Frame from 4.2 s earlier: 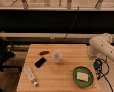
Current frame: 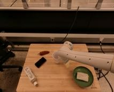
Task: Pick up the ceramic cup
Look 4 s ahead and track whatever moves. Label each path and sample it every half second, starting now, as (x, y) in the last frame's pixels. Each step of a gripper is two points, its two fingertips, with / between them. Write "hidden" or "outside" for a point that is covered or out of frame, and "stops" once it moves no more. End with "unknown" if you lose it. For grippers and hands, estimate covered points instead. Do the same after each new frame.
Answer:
robot's right gripper: (67, 68)/(59, 58) (66, 66)/(58, 57) (65, 67)/(57, 59) (63, 67)/(56, 60) (60, 64)/(57, 62) (59, 62)/(58, 62) (59, 61)/(59, 60) (60, 60)/(59, 59) (61, 59)/(60, 59)

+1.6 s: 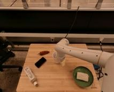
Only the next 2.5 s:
translucent white cup: (57, 57) (57, 59) (57, 57) (57, 56) (57, 56) (58, 55)
robot's right gripper: (62, 66)/(56, 60) (59, 64)/(58, 62) (59, 62)/(59, 61) (60, 61)/(59, 60) (60, 60)/(59, 59) (61, 59)/(60, 59)

